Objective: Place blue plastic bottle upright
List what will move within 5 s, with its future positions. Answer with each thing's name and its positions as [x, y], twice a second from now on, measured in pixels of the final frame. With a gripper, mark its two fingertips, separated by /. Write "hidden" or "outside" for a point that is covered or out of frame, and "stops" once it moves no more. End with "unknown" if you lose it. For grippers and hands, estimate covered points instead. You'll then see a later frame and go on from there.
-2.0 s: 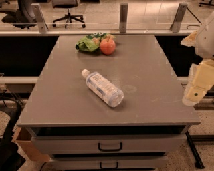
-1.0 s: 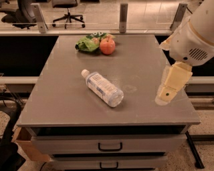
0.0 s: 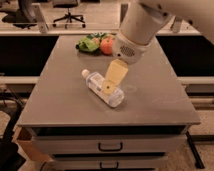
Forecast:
clear plastic bottle with blue label: [104, 89] [104, 89] [104, 89] [104, 89] [104, 89] [104, 89] [101, 91] [101, 90] [101, 90] [106, 83] [111, 76]
robot gripper: [105, 95]/[115, 52] [103, 97]/[115, 53] [95, 100]/[118, 58] [87, 101]/[122, 63] [83, 99]/[121, 67] [84, 100]/[117, 75] [93, 97]/[108, 83] [93, 97]/[108, 83] [93, 97]/[108, 83] [97, 89]/[108, 77] [101, 81]/[109, 72]

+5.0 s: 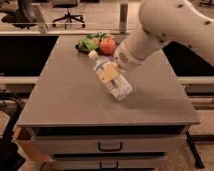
clear plastic bottle with blue label: [111, 76] [114, 68] [121, 61] [141, 63] [151, 64] [152, 67] [146, 71] [140, 73] [138, 74] stops
robot gripper: [101, 81]/[109, 72] [105, 72]/[111, 64] [114, 65]/[118, 58] [135, 69]/[140, 62] [143, 72]/[151, 63] [144, 77]/[153, 66] [138, 80]/[147, 69] [132, 82]/[141, 71] [130, 83]/[139, 72] stops

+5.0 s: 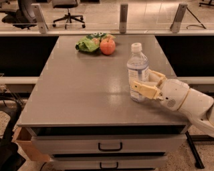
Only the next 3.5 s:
clear plastic bottle with blue label: [138, 74] [138, 74] [144, 74] [150, 75] [150, 75] [149, 75] [133, 64] [117, 54]
robot gripper: [130, 83]/[139, 72] [130, 83]/[139, 72] [135, 82]/[146, 72] [140, 80]/[152, 73] [140, 80]/[152, 73] [139, 81]/[152, 73] [136, 86]/[158, 74] [133, 92]/[164, 74]

